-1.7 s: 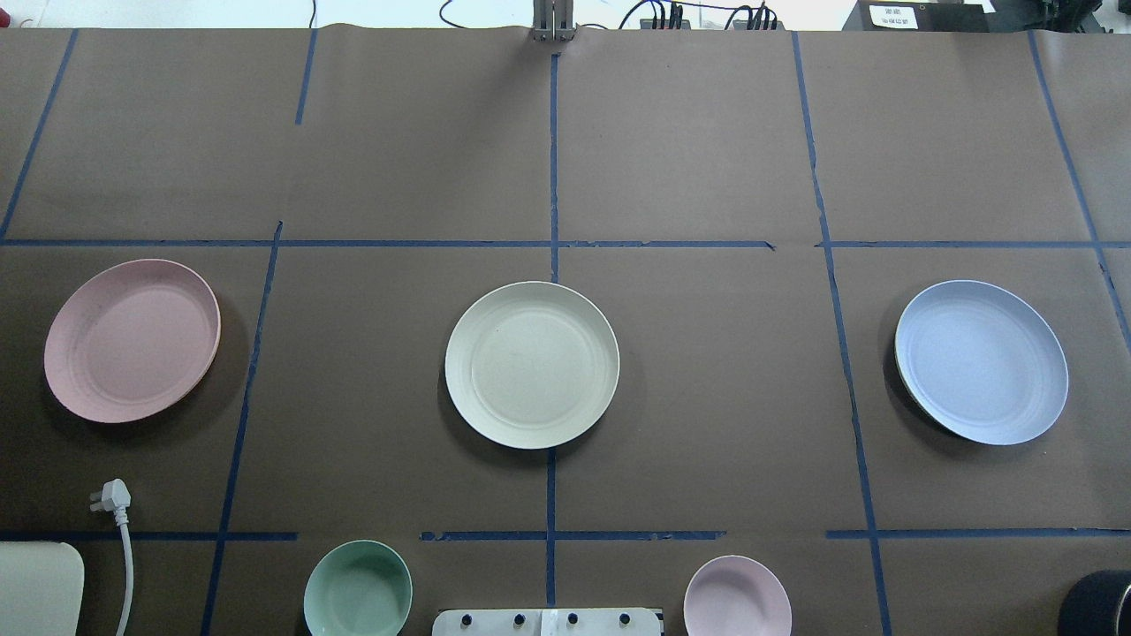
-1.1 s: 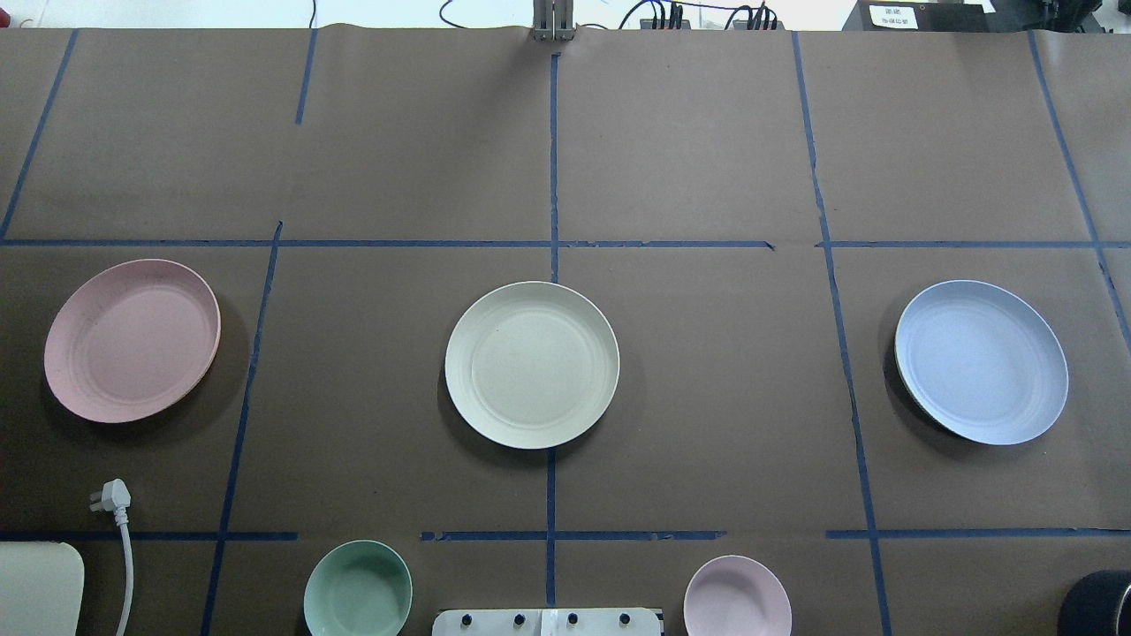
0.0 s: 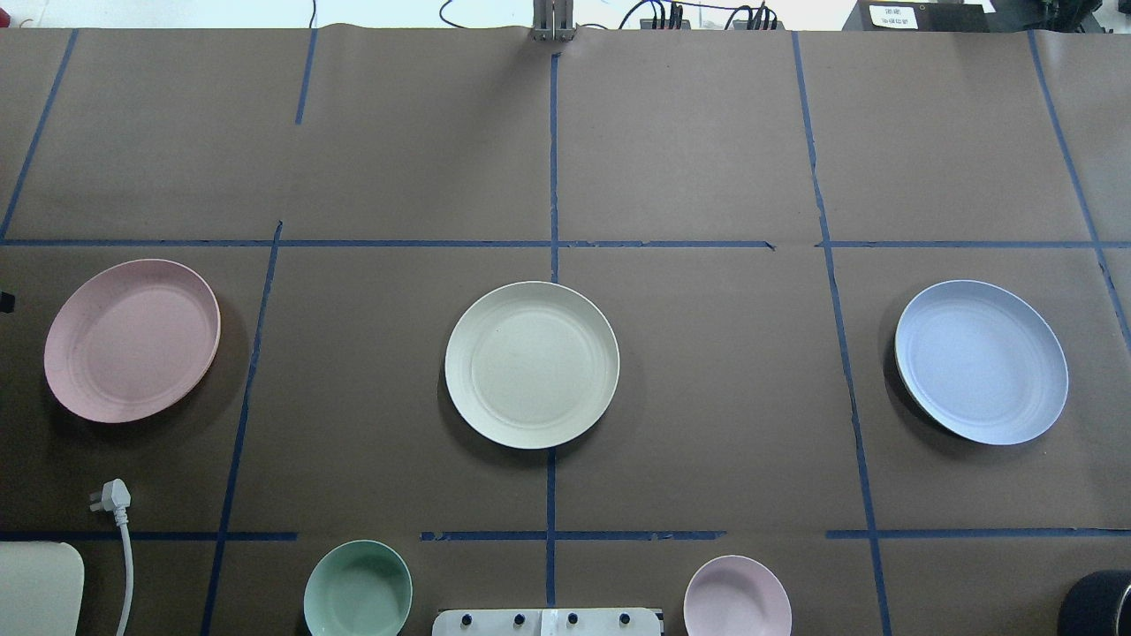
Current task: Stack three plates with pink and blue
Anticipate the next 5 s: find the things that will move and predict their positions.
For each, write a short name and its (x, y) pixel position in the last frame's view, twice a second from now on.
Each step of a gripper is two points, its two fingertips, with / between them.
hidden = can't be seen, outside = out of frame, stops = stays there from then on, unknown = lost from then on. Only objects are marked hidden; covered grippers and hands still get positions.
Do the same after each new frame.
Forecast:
pink plate: (133, 341) (136, 344) (139, 347) (138, 345) (120, 315) (163, 251) (284, 256) (412, 287) (460, 306) (485, 329) (511, 352)
robot's left gripper: outside/(6, 303) (17, 348)/(78, 338) (47, 355)/(82, 349) (67, 363)/(72, 362) (34, 333)/(37, 331) (72, 272)/(75, 270) (189, 282)/(192, 280) (320, 319)/(324, 317) (369, 329)/(373, 327) (393, 354)/(396, 352) (417, 377)/(421, 376)
robot's right gripper: outside outside outside outside outside outside (1095, 304)/outside (1046, 337)/(1104, 345) (1032, 355)/(1089, 361) (1029, 367)/(1083, 372) (1029, 368)/(1081, 373)

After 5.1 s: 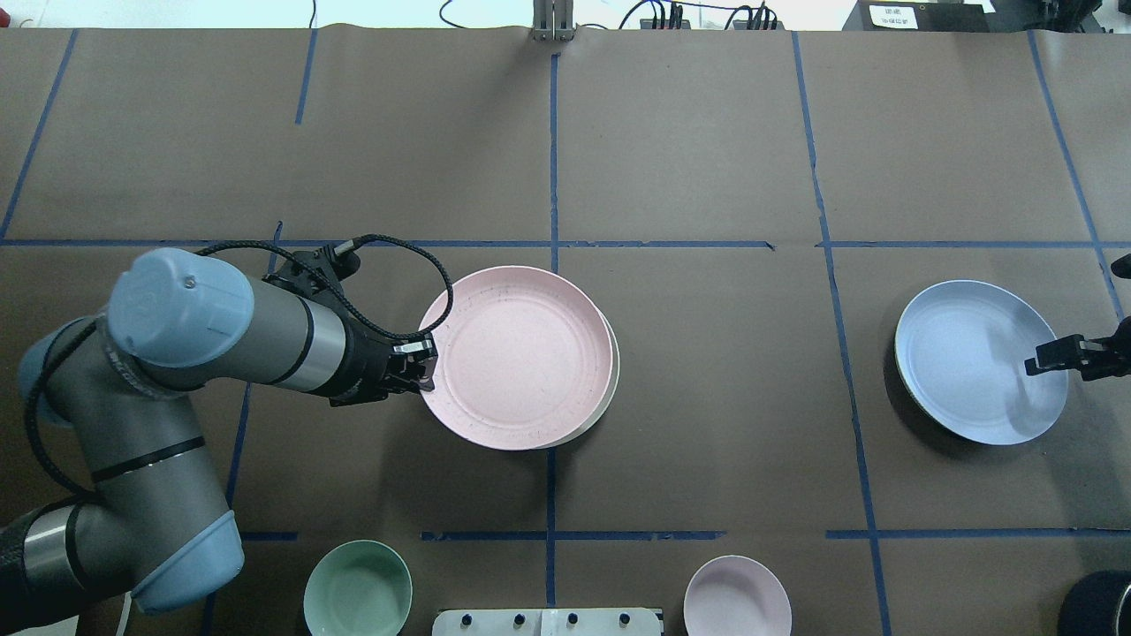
blue plate: (981, 362) (981, 362) (980, 362) (979, 362) (974, 363) (963, 319) (899, 231) (737, 248) (584, 270) (542, 340) (539, 360)
robot's left gripper: (426, 383)/(429, 381) (447, 396)/(451, 394) (434, 393)/(465, 379) (411, 385)/(474, 356) (404, 371)/(466, 341) (350, 337)/(417, 310) (252, 296)/(328, 288) (135, 263)/(213, 267) (9, 242)/(87, 255) outside outside
robot's right gripper: (1029, 368)/(1081, 373) (1029, 366)/(1081, 371) (1029, 367)/(1081, 372) (1033, 368)/(1068, 372) (1045, 365)/(1050, 366) (1052, 325)/(1055, 326) (983, 240)/(985, 241) (852, 200)/(855, 202) (671, 288)/(675, 289) (626, 351)/(630, 352) (616, 353)/(631, 357)

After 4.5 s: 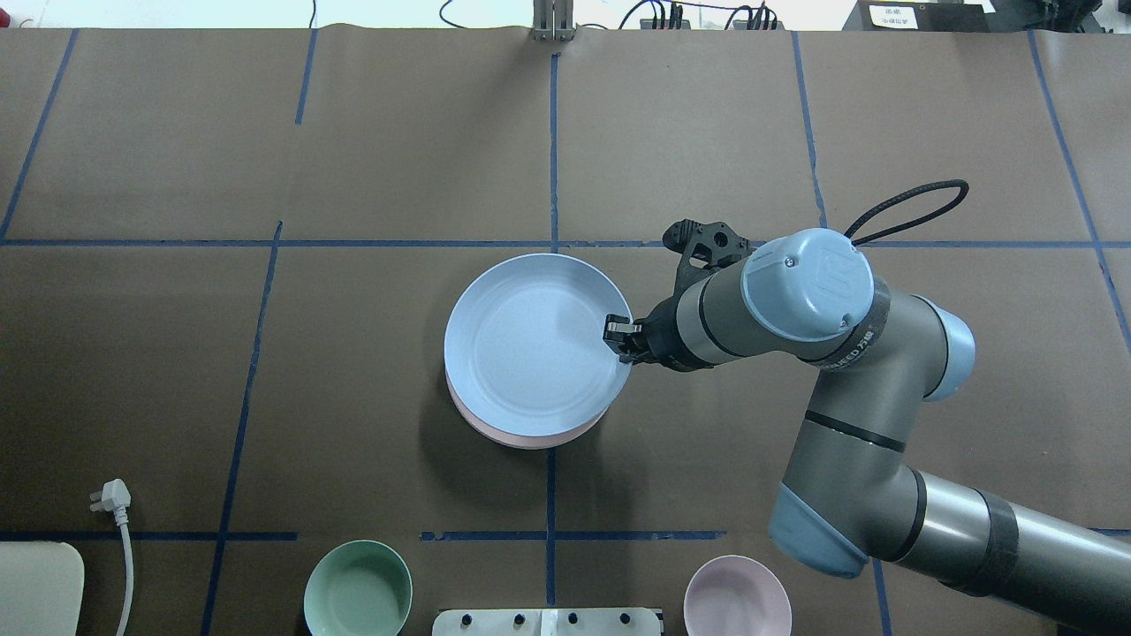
robot's right gripper: (626, 352)/(630, 353) (614, 352)/(632, 357) (638, 292)/(704, 313) (822, 245)/(895, 248) (1058, 248)/(1124, 236) outside outside outside stops

